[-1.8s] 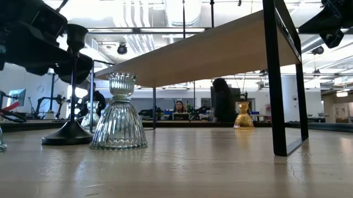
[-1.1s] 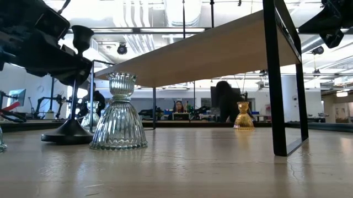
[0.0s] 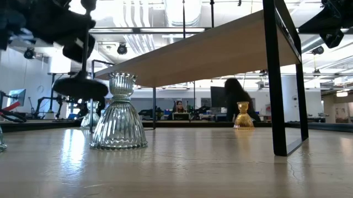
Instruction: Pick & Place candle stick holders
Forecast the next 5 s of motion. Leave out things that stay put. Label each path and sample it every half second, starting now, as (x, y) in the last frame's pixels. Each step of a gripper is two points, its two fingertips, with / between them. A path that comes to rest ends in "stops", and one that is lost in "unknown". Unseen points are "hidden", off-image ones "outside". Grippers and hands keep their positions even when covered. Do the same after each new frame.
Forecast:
black metal candlestick holder: (85, 44) (109, 8) (147, 12) (171, 20) (182, 22) (185, 23) (184, 24) (183, 25) (182, 25) (179, 25) (178, 25)
robot's left gripper: (97, 15)/(96, 14) outside outside (178, 8)/(178, 7) (182, 10)/(183, 10) (182, 14)/(182, 13) (180, 17)/(181, 16) (179, 19)/(180, 18) (179, 19)/(180, 19) (178, 23)/(180, 21) (180, 18)/(182, 16)

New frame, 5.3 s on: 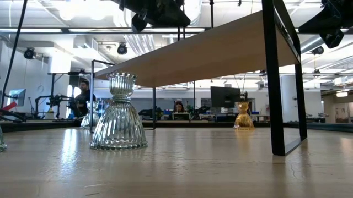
robot's left gripper: (181, 20)/(183, 18) (186, 19)/(186, 19) (185, 21)/(186, 20) (184, 21)/(185, 21) (186, 21)/(187, 20) (185, 21)/(188, 18) (185, 24)/(189, 19) (179, 26)/(183, 22) (161, 22)/(166, 18) (124, 5)/(126, 0) outside

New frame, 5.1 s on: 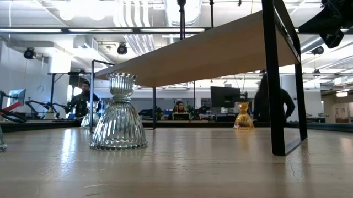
robot's left gripper: outside outside (69, 10)/(72, 8) (91, 38)/(97, 38) (93, 50)/(99, 50) (93, 65)/(100, 63) (65, 79)/(71, 78) (77, 88)/(82, 87) (77, 84)/(81, 84) (71, 97)/(74, 97) (73, 101)/(75, 102)

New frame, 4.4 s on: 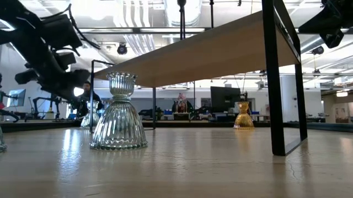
robot's left gripper: (70, 95)/(74, 95) (73, 102)/(75, 102) (79, 96)/(82, 96) (74, 94)/(83, 93) (75, 98)/(85, 97) (81, 101)/(90, 101) (85, 107)/(94, 107) (89, 111)/(98, 111) (92, 110)/(100, 110) stops

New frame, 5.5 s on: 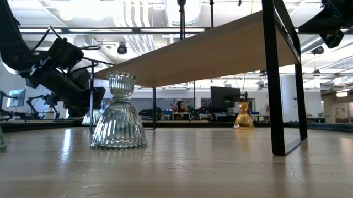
clear ribbed glass candle holder: (93, 112) (91, 111) (91, 104) (92, 96) (90, 78) (99, 40) (116, 23) (130, 34) (144, 46) (155, 57) (153, 61)
robot's left gripper: (93, 105)/(98, 105) (90, 103)/(96, 103) (90, 96)/(95, 95) (91, 90)/(96, 90) (90, 71)/(94, 70) (95, 36)/(98, 33) (115, 19)/(114, 13) (134, 28)/(134, 23) (149, 41)/(150, 37) (154, 53)/(155, 50) (154, 58)/(156, 56)

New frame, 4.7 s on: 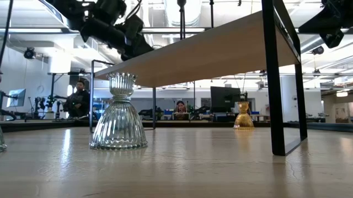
robot's left gripper: (155, 56)/(156, 53) (153, 59)/(155, 57) (151, 62)/(153, 59) (150, 64)/(152, 61) (149, 65)/(152, 62) (147, 61)/(150, 57) (145, 60)/(147, 57) (135, 52)/(137, 48) (122, 28)/(122, 20) (111, 10)/outside (102, 31)/(90, 19)

